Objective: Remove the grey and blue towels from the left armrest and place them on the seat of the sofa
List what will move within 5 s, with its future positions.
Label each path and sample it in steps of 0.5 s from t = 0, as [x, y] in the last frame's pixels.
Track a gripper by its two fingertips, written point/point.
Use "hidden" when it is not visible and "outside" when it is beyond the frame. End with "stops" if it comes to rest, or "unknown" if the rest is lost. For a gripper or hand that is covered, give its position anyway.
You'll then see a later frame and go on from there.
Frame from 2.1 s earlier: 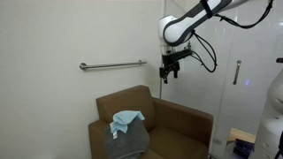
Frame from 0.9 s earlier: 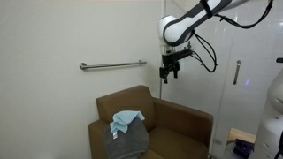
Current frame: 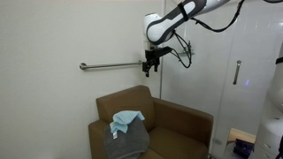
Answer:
gripper: [156, 72]/[148, 77] [140, 80]/[135, 86] [130, 94]/[128, 100] [126, 102]/[127, 108] [122, 107]/[124, 112] [120, 111]/[123, 116] [121, 116]/[122, 117] [119, 115]/[122, 117] [122, 111]/[127, 115] [123, 113]/[129, 119] [117, 115]/[120, 124]

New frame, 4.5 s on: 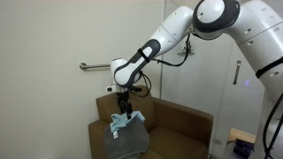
light blue towel: [125, 120] [125, 120] [125, 121] [125, 120] [128, 114] [132, 106] [140, 99] [149, 97] [156, 102] [160, 108] [164, 115]
grey towel: [126, 139] [126, 139] [126, 139] [127, 139] [128, 134] [132, 126] [138, 118] [147, 117] [153, 122] [155, 130] [158, 138]
gripper: [123, 113]/[129, 118] [117, 115]/[121, 123] [118, 121]/[120, 127] [119, 123]/[120, 125] [122, 116]/[122, 117] [128, 108]/[128, 108] [136, 98]/[136, 99] [145, 97]/[145, 98] [154, 103]/[154, 104] [161, 105]/[160, 106] [160, 105]/[158, 107]

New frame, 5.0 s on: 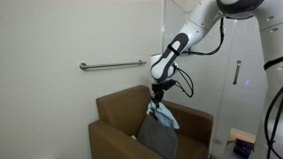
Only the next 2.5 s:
light blue towel: [164, 115] [158, 129] [153, 140] stops
grey towel: [158, 138] [159, 144] [160, 149] stops
gripper: [160, 105]/[158, 107] [159, 104]/[154, 108] [159, 106]/[153, 112] [160, 110]/[154, 116] stops

